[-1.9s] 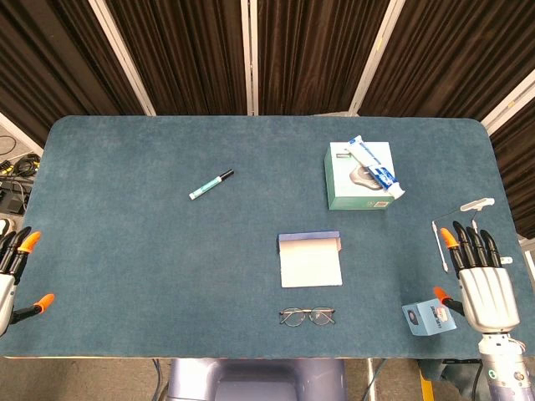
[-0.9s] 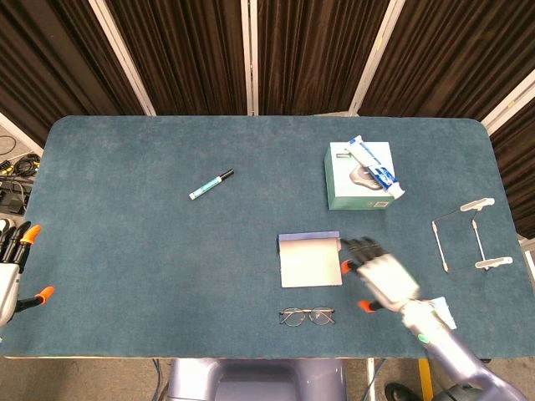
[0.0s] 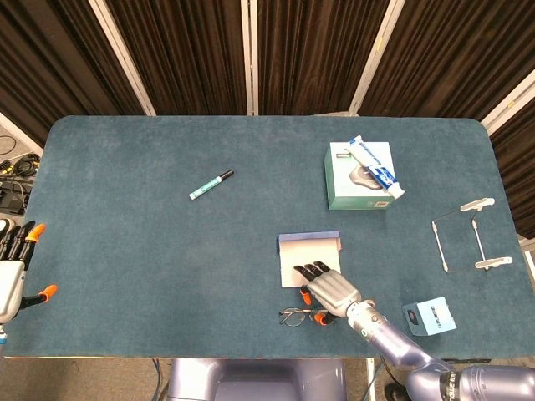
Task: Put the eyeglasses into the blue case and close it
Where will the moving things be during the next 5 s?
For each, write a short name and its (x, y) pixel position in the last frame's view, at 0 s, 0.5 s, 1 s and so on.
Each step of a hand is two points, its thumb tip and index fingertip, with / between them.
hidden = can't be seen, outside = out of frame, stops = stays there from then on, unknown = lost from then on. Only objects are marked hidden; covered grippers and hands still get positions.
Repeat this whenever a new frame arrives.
wire-frame eyeglasses: (307, 317) (307, 317) (306, 316) (305, 304) (305, 278) (305, 255) (306, 252) (308, 251) (308, 251) (308, 251) (313, 247)
right robot hand: (316, 317)/(308, 303) (312, 318)/(306, 307) (309, 317)/(307, 311) (305, 304)/(305, 300) (303, 278)/(303, 275) (302, 255)/(303, 252) (306, 258)/(300, 236) (309, 264)/(295, 222) (306, 261)/(291, 221) (308, 251)/(297, 212) (312, 245)/(303, 206)

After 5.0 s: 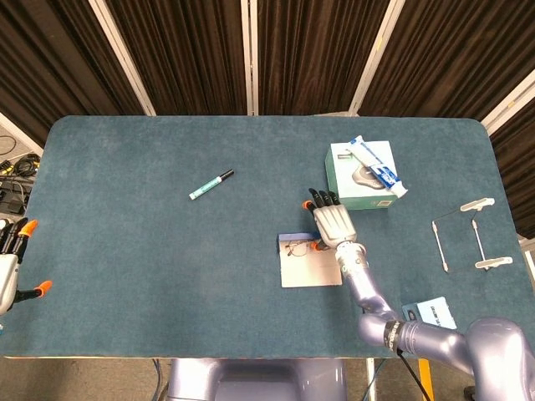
wire-frame eyeglasses: (313, 247) (313, 247) (313, 247) (313, 247) (313, 246) (307, 241) (306, 238) (307, 252) (311, 275) hidden hidden
blue glasses case: (310, 260) (310, 260) (310, 260) (310, 260) (310, 259) (306, 250) (304, 244) (304, 254) (308, 277) (303, 277) (301, 275)
right robot hand: (312, 245)/(303, 206) (314, 273)/(296, 234) (322, 286)/(304, 255) (318, 288)/(300, 259) (316, 287)/(300, 261) (313, 278)/(302, 261) (311, 267)/(301, 251) (313, 266)/(308, 257) (319, 284)/(310, 277) (308, 277)/(298, 270) (304, 274)/(293, 264)

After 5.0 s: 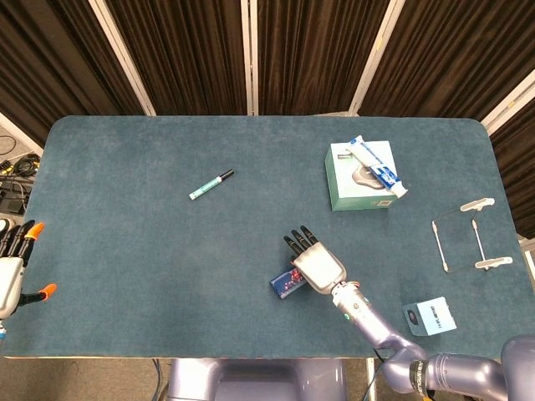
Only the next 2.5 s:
right robot hand: (304, 274)/(293, 264) (311, 286)/(285, 255) (313, 291)/(282, 255) (310, 289)/(286, 262) (323, 283)/(297, 249) (342, 277)/(312, 231)

